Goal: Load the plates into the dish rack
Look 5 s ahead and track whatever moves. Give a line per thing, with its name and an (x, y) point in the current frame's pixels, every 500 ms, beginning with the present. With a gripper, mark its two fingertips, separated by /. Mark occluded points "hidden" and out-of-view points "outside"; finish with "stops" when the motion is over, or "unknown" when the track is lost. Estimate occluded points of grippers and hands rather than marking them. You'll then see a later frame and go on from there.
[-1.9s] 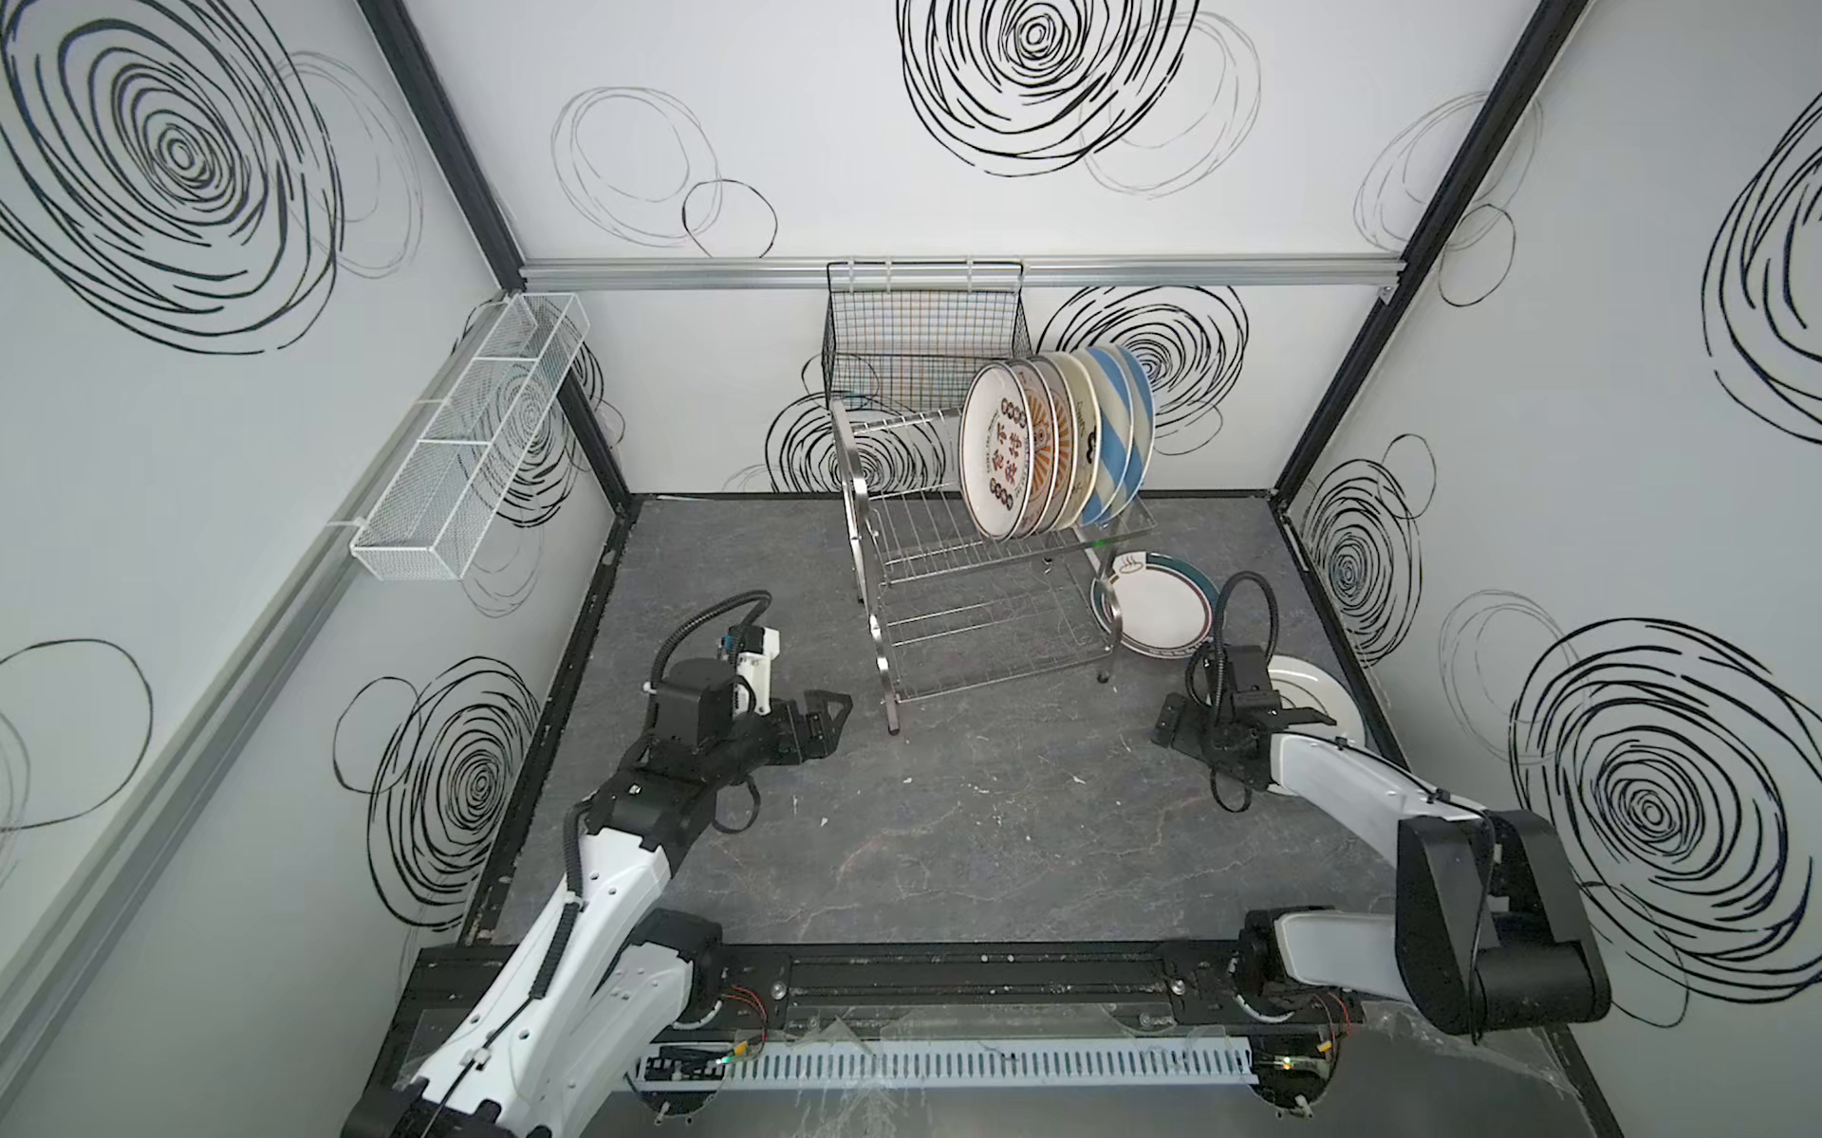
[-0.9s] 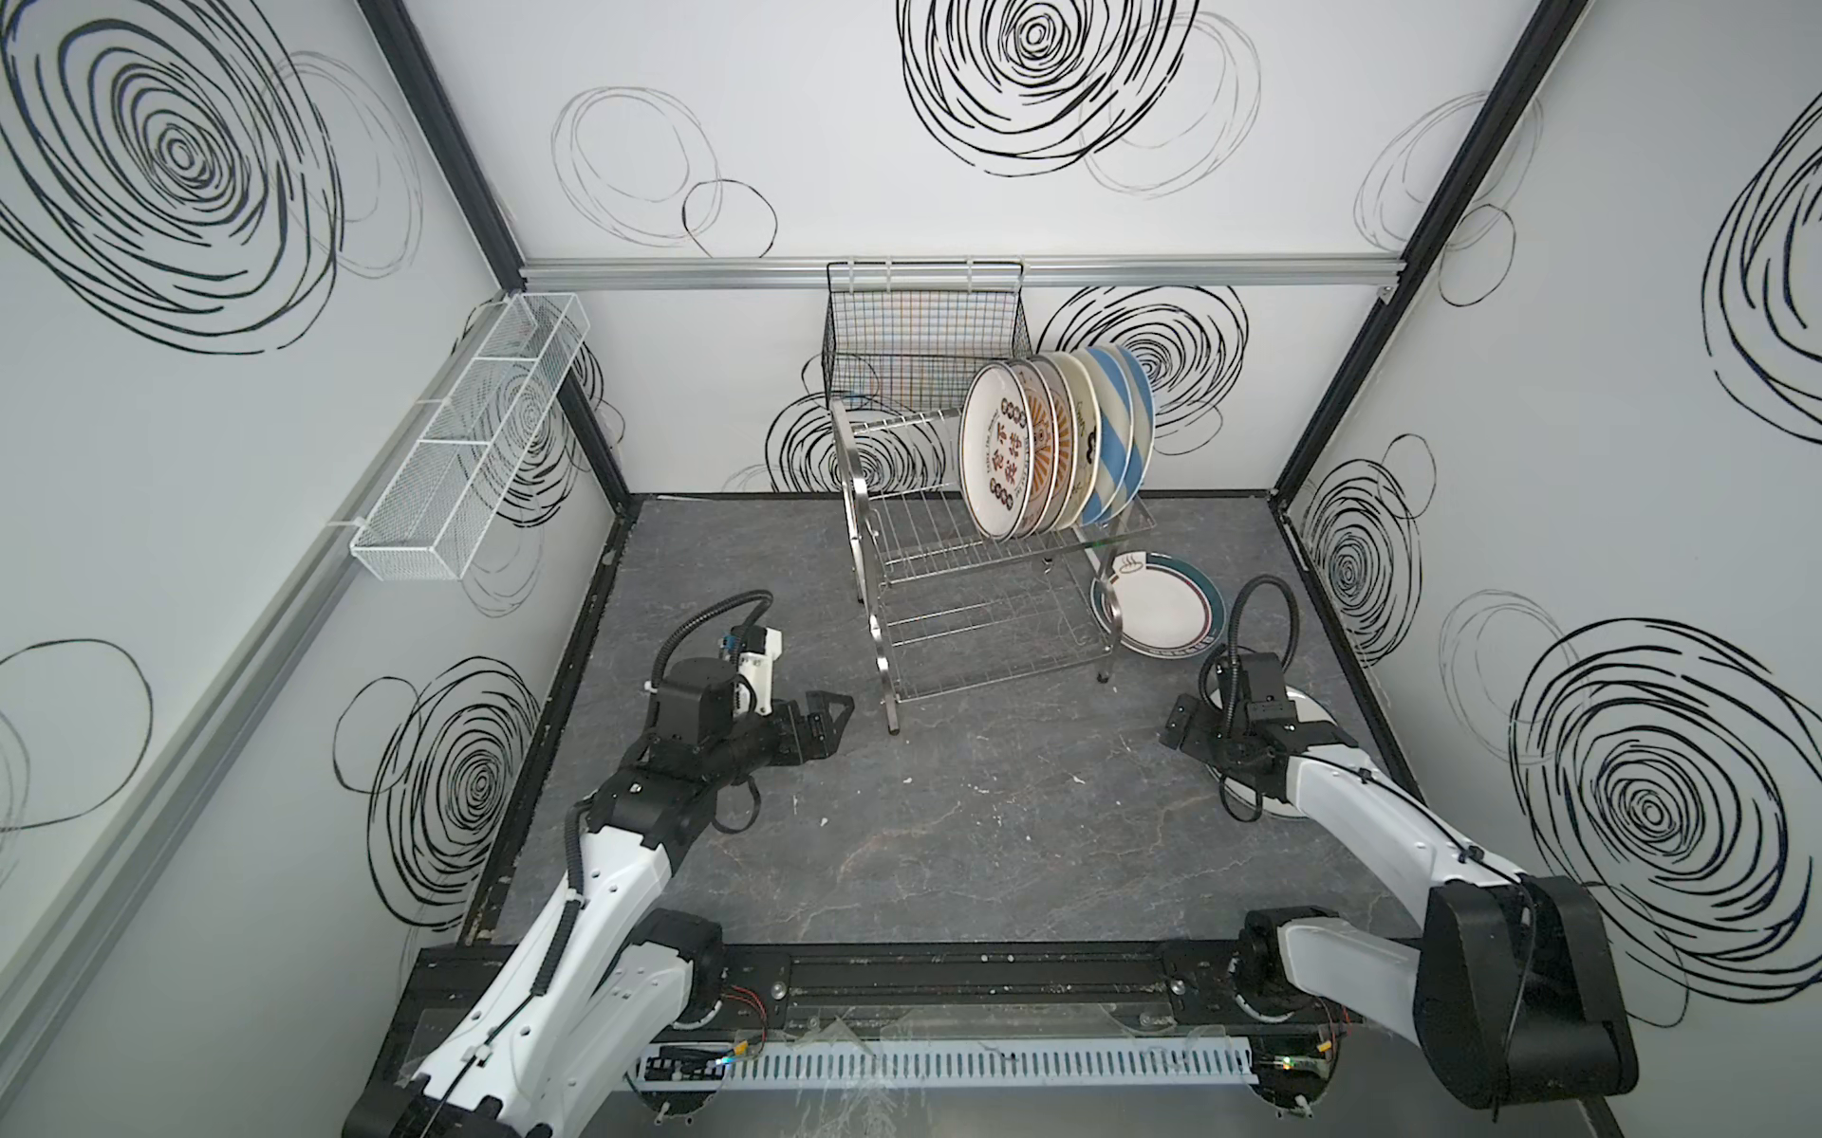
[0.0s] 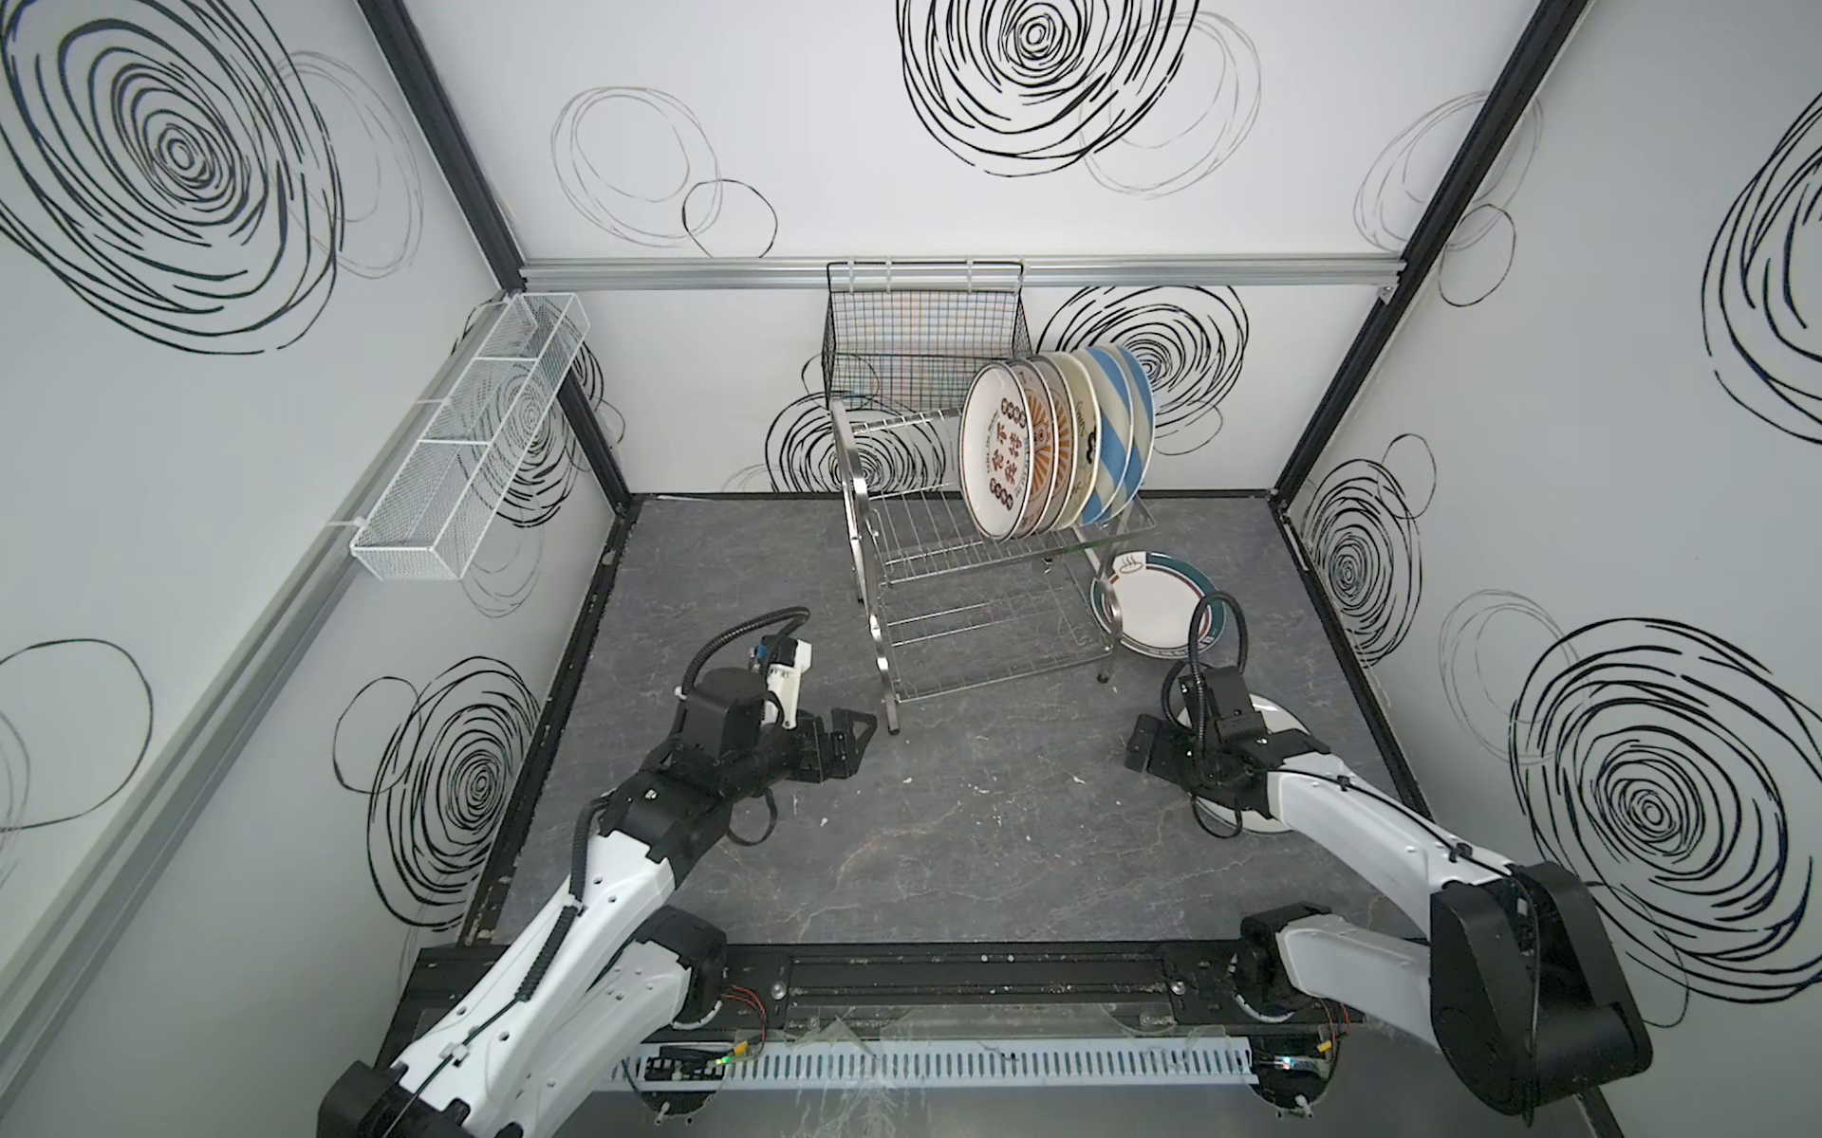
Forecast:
white plate with black emblem: (1238, 765) (1147, 794) (1078, 811) (1042, 817) (1042, 817) (1042, 817) (1042, 817) (1030, 805) (1030, 799) (1033, 760) (1020, 674)
robot's left gripper: (814, 719)/(874, 722) (827, 741)/(887, 743) (832, 769)/(892, 768) (851, 799)/(911, 803) (881, 809)/(943, 821) (896, 811)/(958, 825) (898, 813)/(959, 827) (907, 801)/(968, 816) (872, 762)/(936, 769) (796, 714)/(859, 709) (781, 698)/(841, 693)
robot's right gripper: (1127, 748)/(1194, 775) (1032, 791)/(1087, 808) (927, 818)/(978, 823) (1022, 790)/(1081, 801) (1093, 827)/(1148, 849) (1094, 814)/(1128, 835) (1086, 813)/(1114, 829) (1097, 816)/(1102, 819) (1095, 790)/(1099, 792) (1101, 744)/(1105, 745) (1105, 660)/(1109, 660)

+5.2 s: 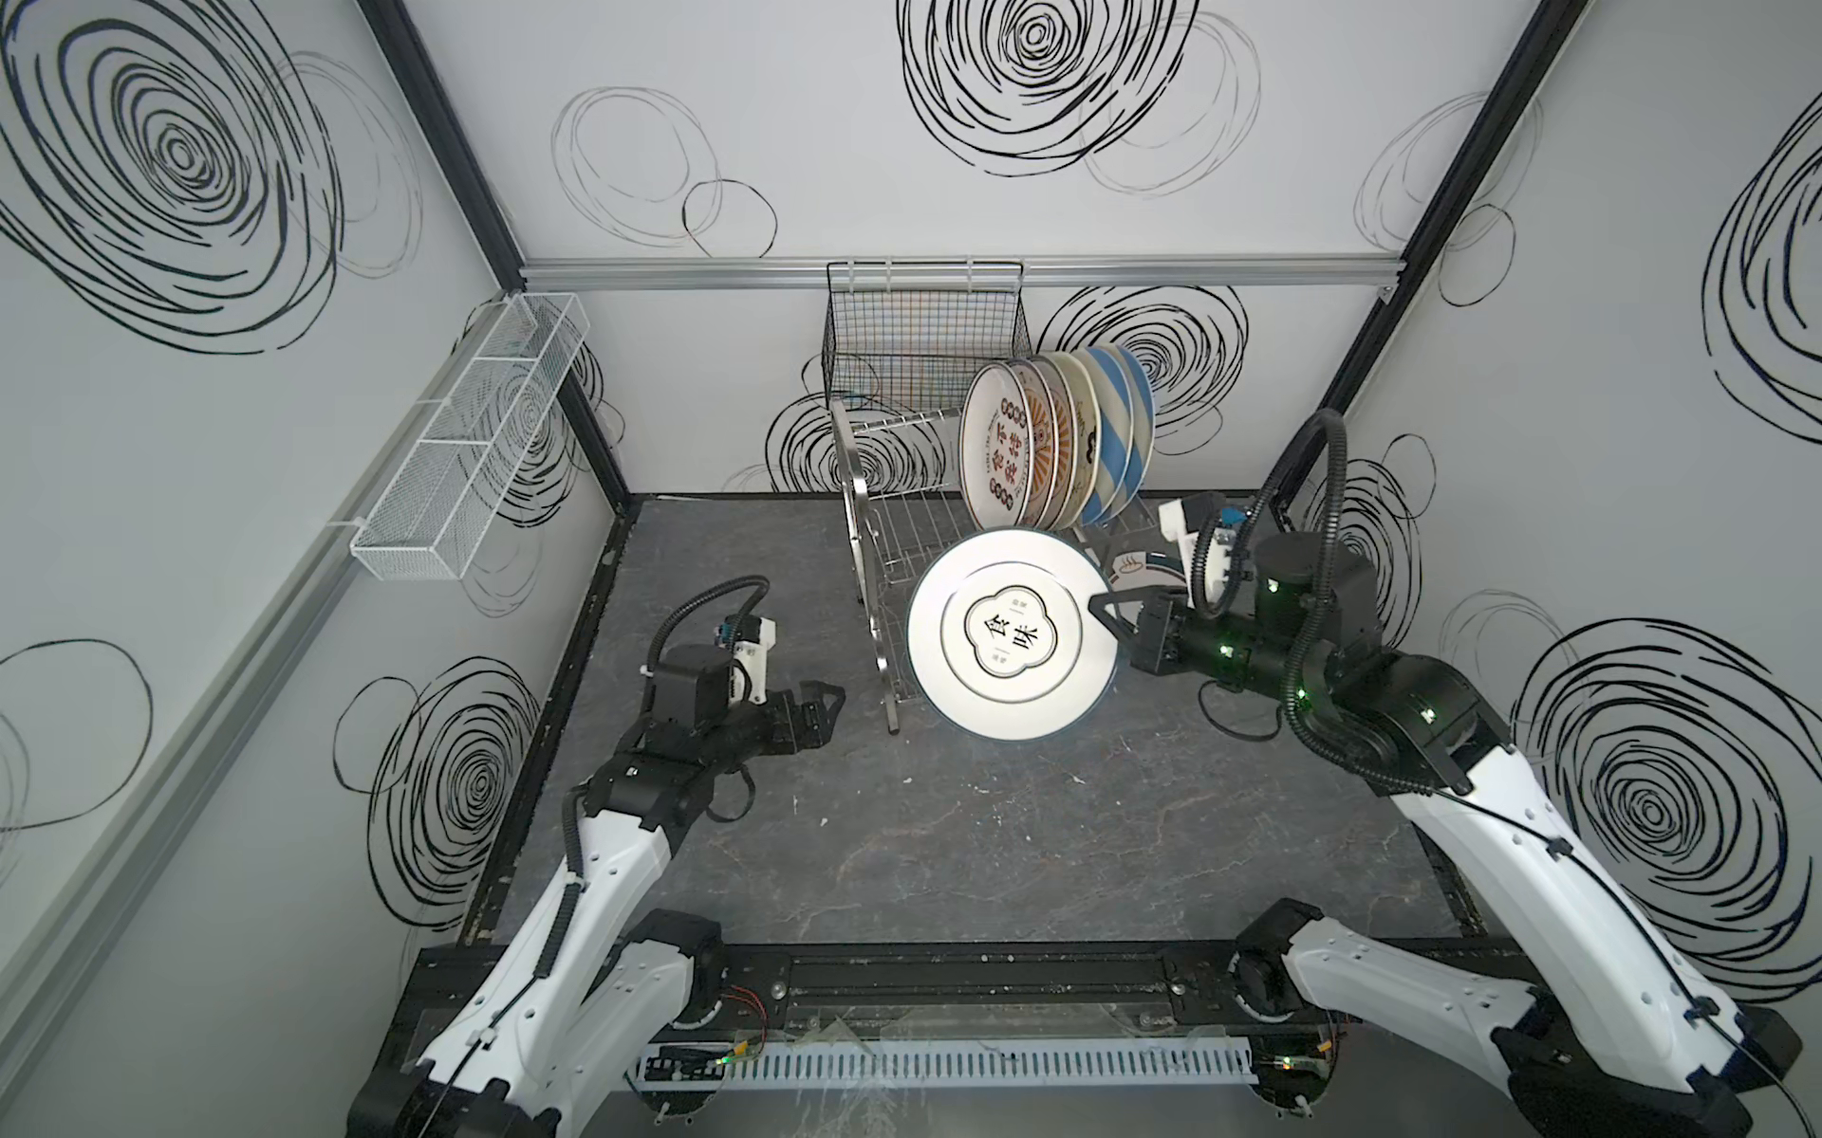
white plate with black emblem: (1011, 634) (963, 471) (949, 429) (959, 427) (969, 447) stops
robot's right gripper: (1090, 604)/(1095, 604) (1054, 419)/(1060, 420) (1030, 418)/(1038, 418) (1019, 421)/(1028, 421) (1003, 428)/(1011, 428) (1005, 428)/(1013, 428) (1002, 431)/(1009, 431) (997, 438)/(1008, 438) (975, 431)/(1009, 429) (990, 425)/(1031, 426) (963, 452)/(1002, 453)

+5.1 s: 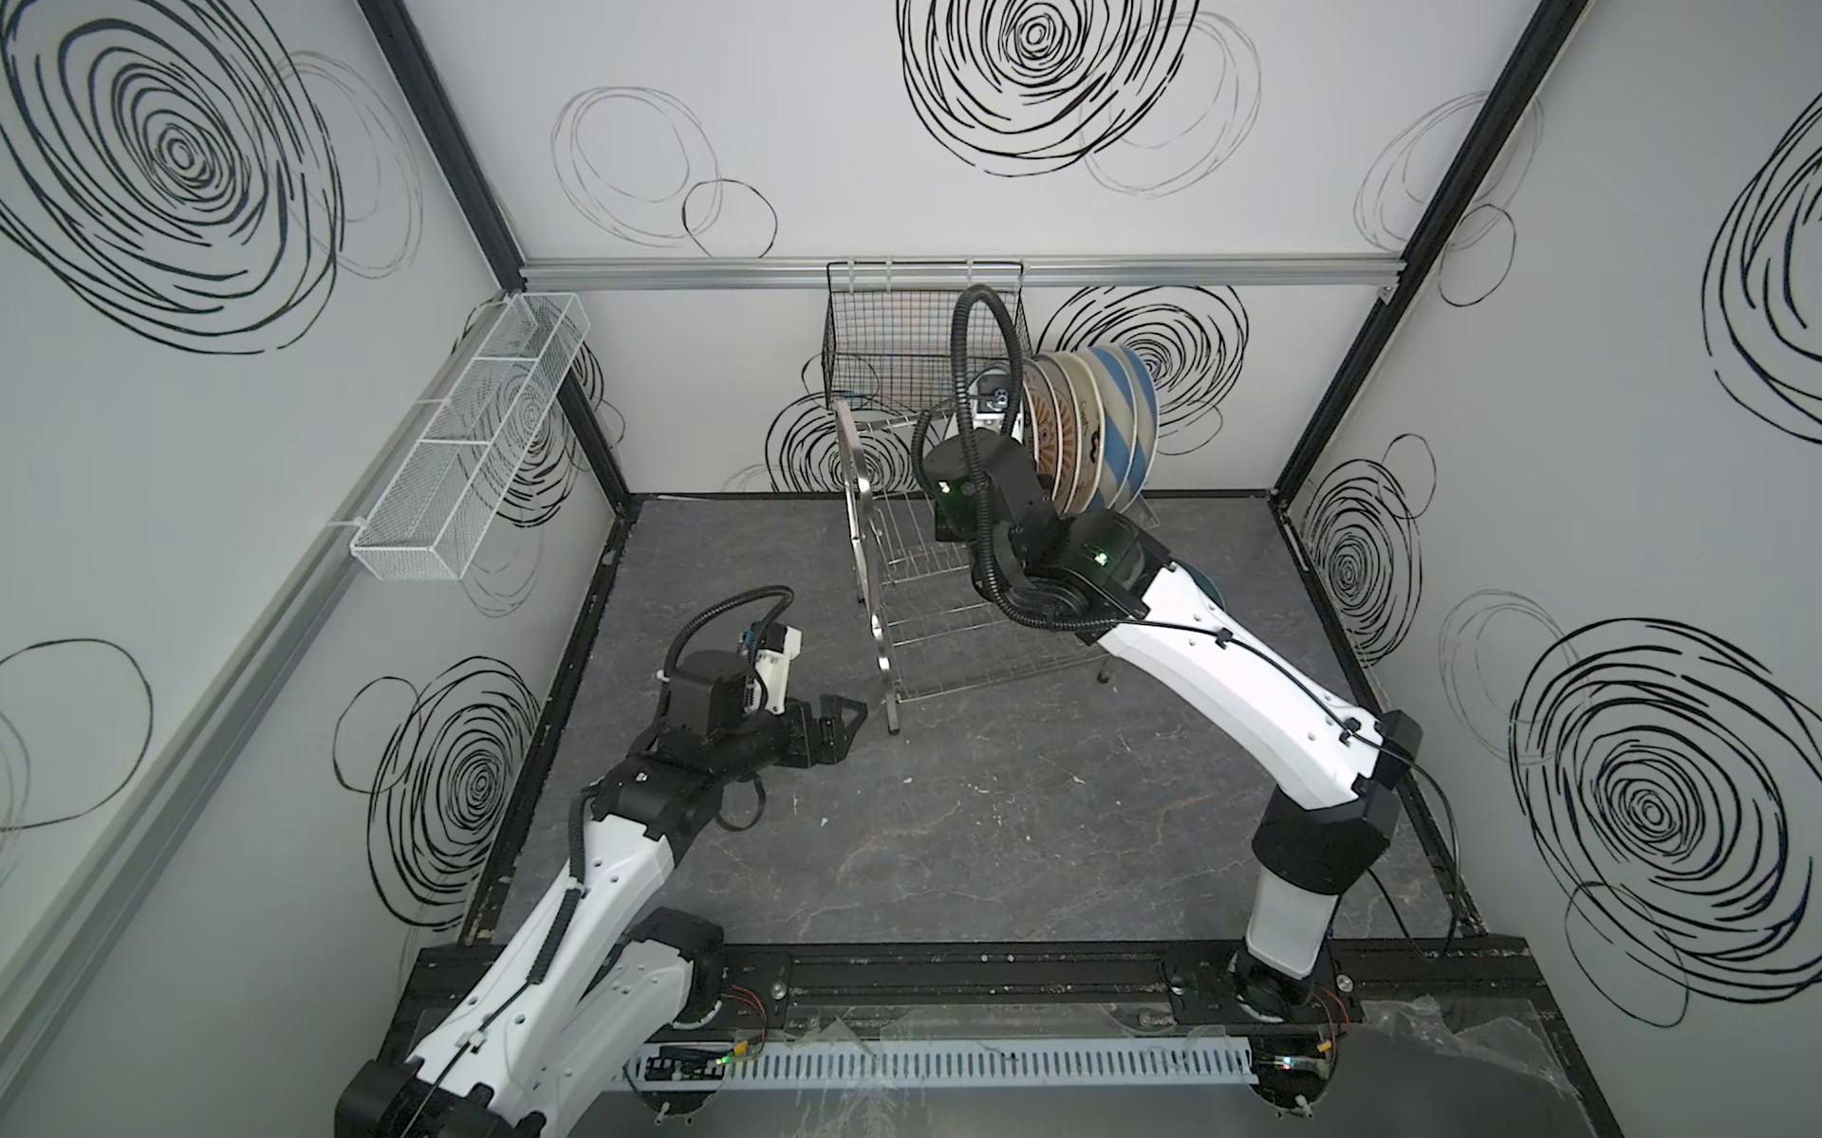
robot's right gripper: (968, 459)/(1007, 459) (967, 452)/(1007, 454) (970, 483)/(1011, 486) (976, 496)/(1012, 498) (970, 479)/(999, 480) (990, 471)/(1005, 473) (1010, 459)/(1019, 460) (1010, 447)/(1018, 447) (1025, 440)/(1033, 440) (1019, 451)/(1027, 451) (1012, 458)/(1020, 458)

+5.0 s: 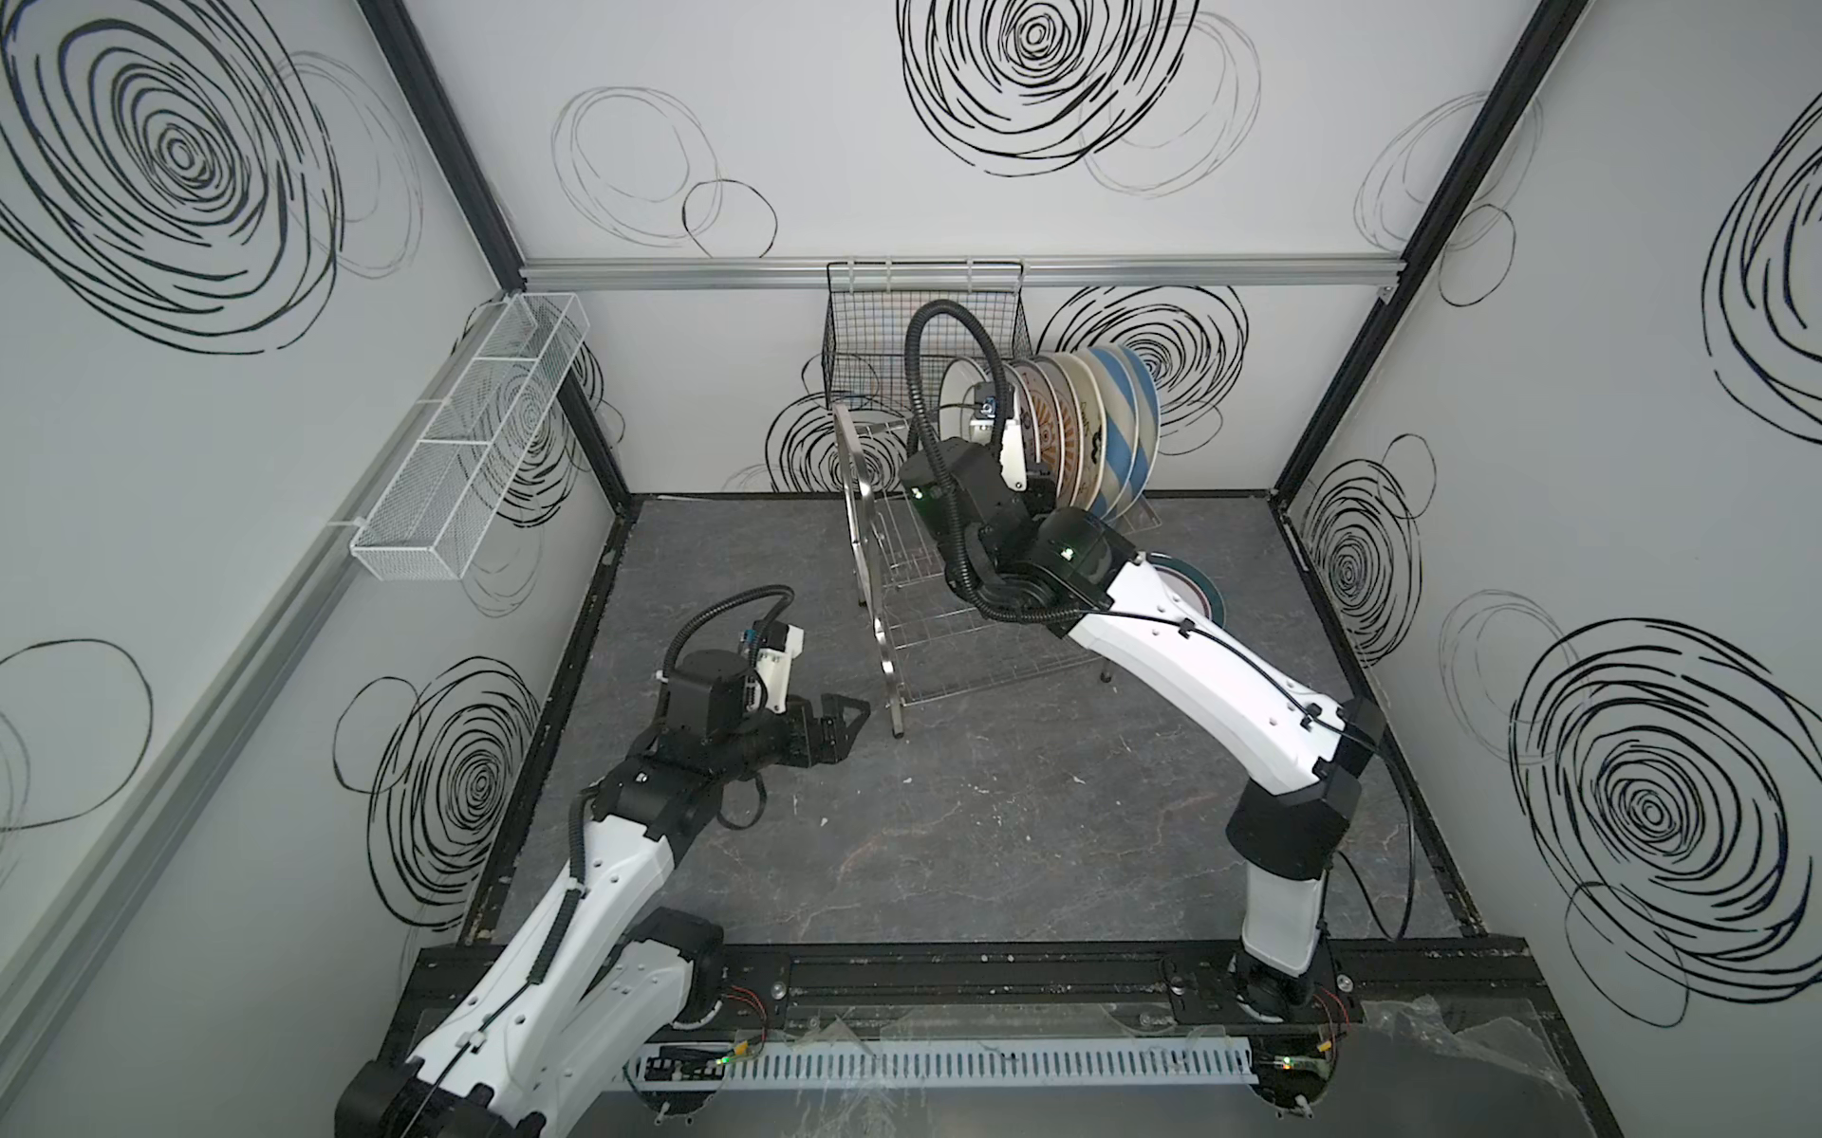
robot's right gripper: (1013, 457)/(1021, 457) (1008, 461)/(1019, 461) (998, 452)/(1036, 453) (1009, 460)/(1078, 460) (1151, 552)/(1230, 557) (1201, 633)/(1276, 653) (1215, 643)/(1270, 664) (1184, 627)/(1226, 643) (1158, 621)/(1198, 637) (1149, 634)/(1191, 651) (1144, 642)/(1186, 660)

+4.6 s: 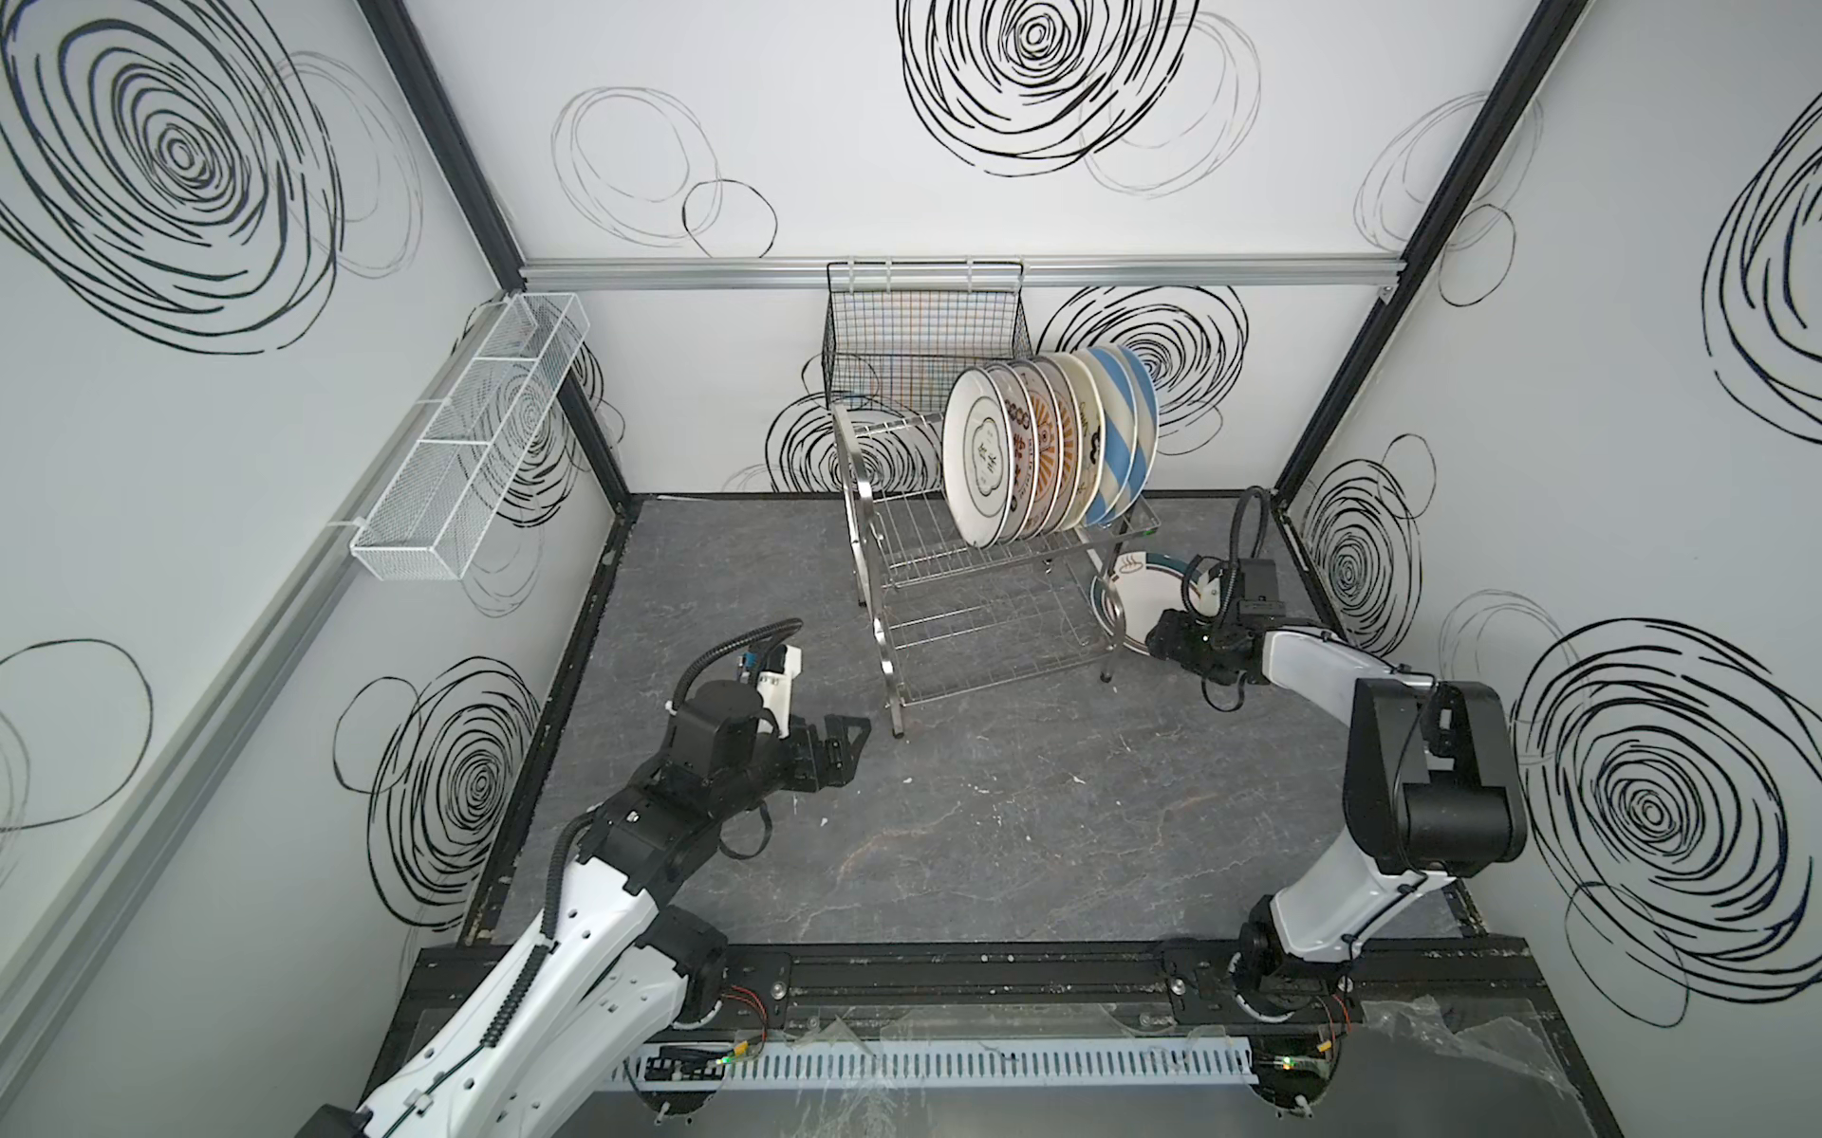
plate with teal and red rim: (1156, 603) (1156, 603) (1156, 603) (1158, 607) (1180, 641) (1216, 694) (1204, 762) (1119, 783) (1033, 804) (1013, 810) (1011, 811)
robot's left gripper: (806, 723)/(868, 726) (805, 723)/(868, 725) (804, 723)/(867, 725) (803, 723)/(866, 724) (804, 723)/(868, 725) (810, 725)/(873, 729) (818, 731)/(881, 738) (834, 752)/(895, 757) (846, 779)/(907, 783) (849, 791)/(909, 796) (870, 795)/(929, 804)
robot's right gripper: (1148, 638)/(1190, 655) (1146, 639)/(1190, 657) (1144, 603)/(1186, 620) (1143, 617)/(1187, 636) (1161, 647)/(1209, 669) (1157, 711)/(1206, 739) (1102, 735)/(1150, 756) (1054, 775)/(1096, 790) (953, 814)/(990, 820) (990, 796)/(1038, 803) (1075, 820)/(1114, 837)

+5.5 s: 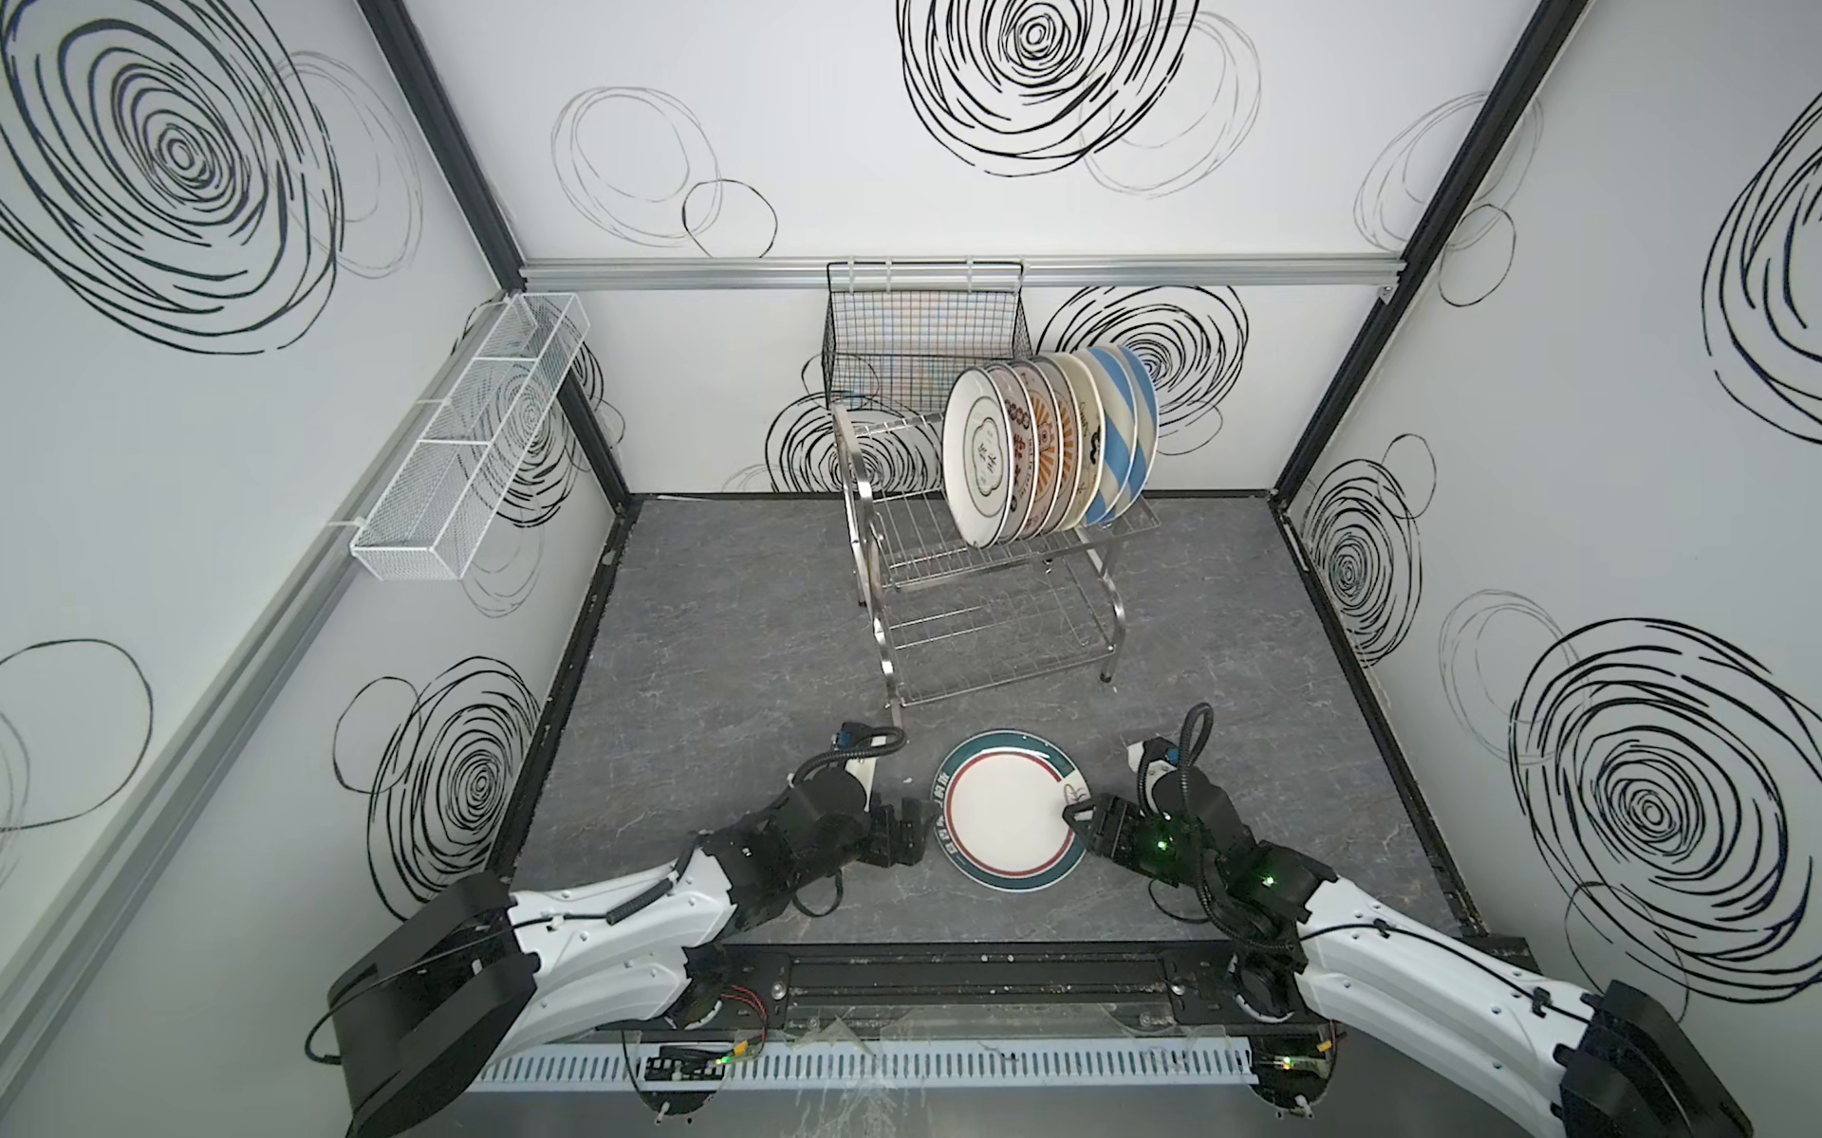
plate with teal and red rim: (1011, 811) (1011, 811) (1013, 809) (1031, 779) (1020, 698) (986, 570) (954, 424) (953, 430) (947, 444) stops
robot's left gripper: (880, 798)/(938, 809) (888, 809)/(946, 822) (917, 817)/(974, 839) (903, 793)/(961, 809) (820, 711)/(884, 714) (794, 699)/(857, 703) (773, 687)/(836, 688) stops
robot's right gripper: (1065, 816)/(1096, 830) (1066, 812)/(1086, 821) (1073, 813)/(1080, 816) (1102, 780)/(1106, 782) (1114, 681)/(1119, 681) (1081, 495)/(1087, 495) (1016, 432)/(1025, 432) (995, 432)/(1003, 432) (990, 428)/(998, 428) stops

